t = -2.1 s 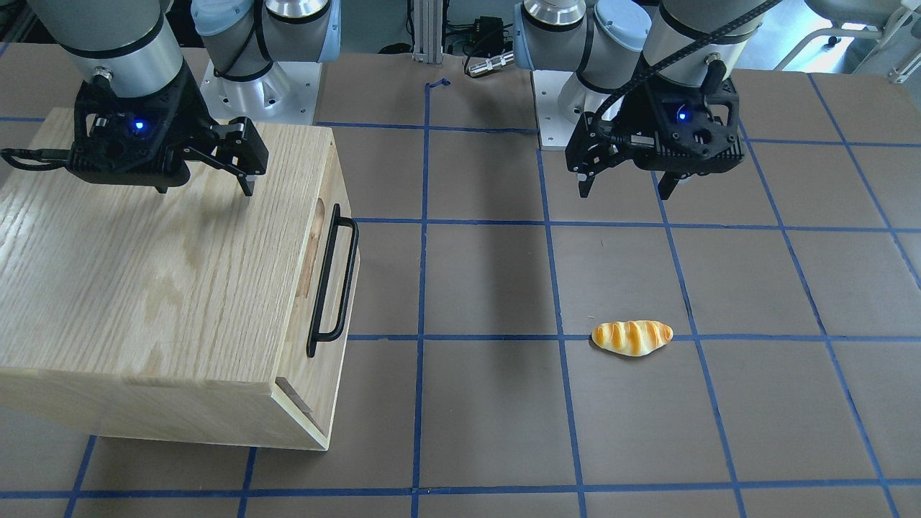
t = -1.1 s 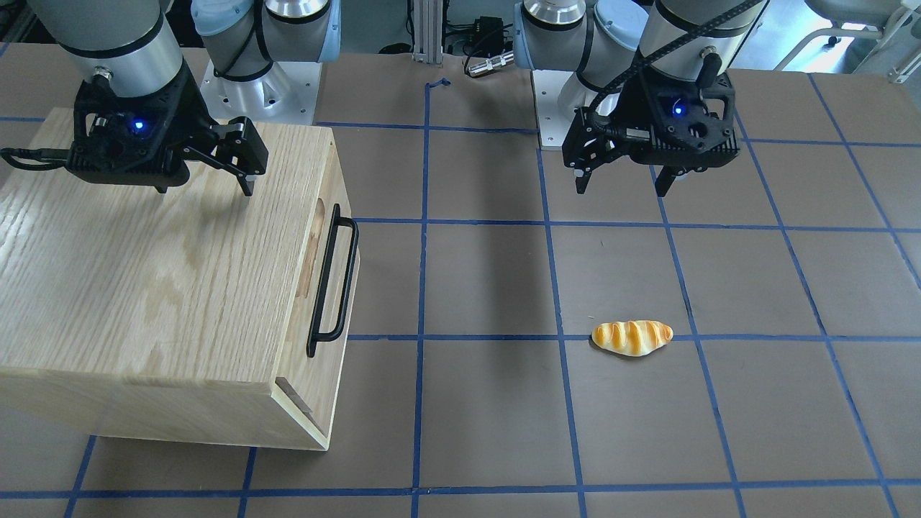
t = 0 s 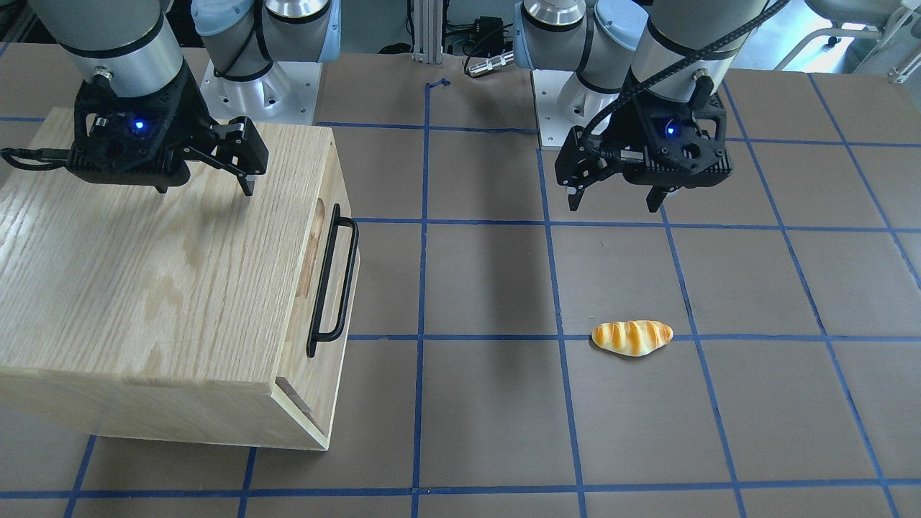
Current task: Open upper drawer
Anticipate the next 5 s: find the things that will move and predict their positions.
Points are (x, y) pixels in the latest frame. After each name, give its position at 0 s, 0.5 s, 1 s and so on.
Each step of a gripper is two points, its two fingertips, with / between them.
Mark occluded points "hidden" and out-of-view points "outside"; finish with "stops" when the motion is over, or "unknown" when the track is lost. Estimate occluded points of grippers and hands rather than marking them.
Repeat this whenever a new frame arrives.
robot's left gripper: (647, 206)/(576, 205) (581, 253)/(516, 251) (480, 283)/(415, 279) (429, 291)/(364, 286) (409, 292)/(344, 287) (410, 292)/(346, 286) (406, 291)/(342, 280) (403, 290)/(340, 276) (409, 293)/(346, 276) (411, 293)/(348, 276) (419, 297)/(357, 279)

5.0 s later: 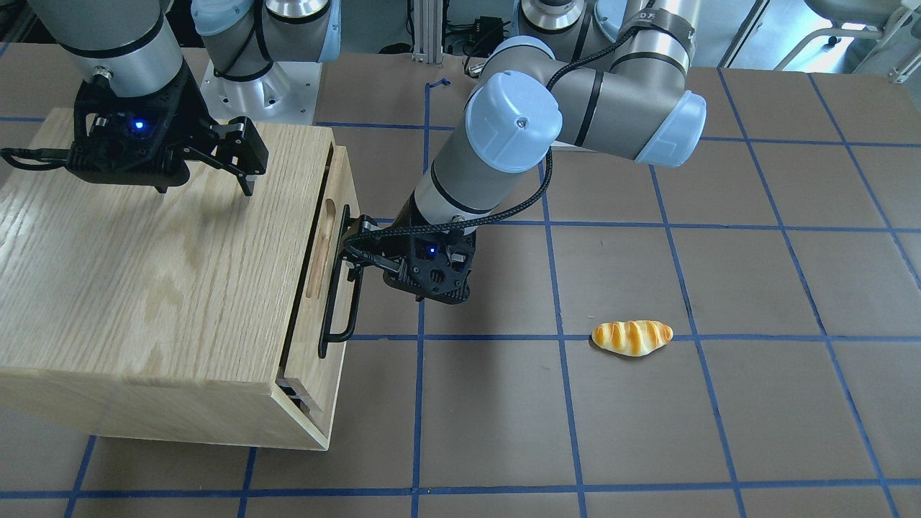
wooden upper drawer with black handle: (214, 285) (242, 286) (270, 286) (298, 287) (326, 288) (343, 288) (352, 288) (359, 289) stops
robot's left gripper: (418, 296)/(356, 279) (439, 305)/(377, 289) (467, 308)/(405, 293) (491, 312)/(430, 298) (520, 307)/(461, 295) (541, 303)/(482, 292) (555, 299)/(495, 289) (584, 272)/(520, 263) (683, 214)/(610, 207) (719, 185)/(641, 181) (716, 190)/(639, 186)

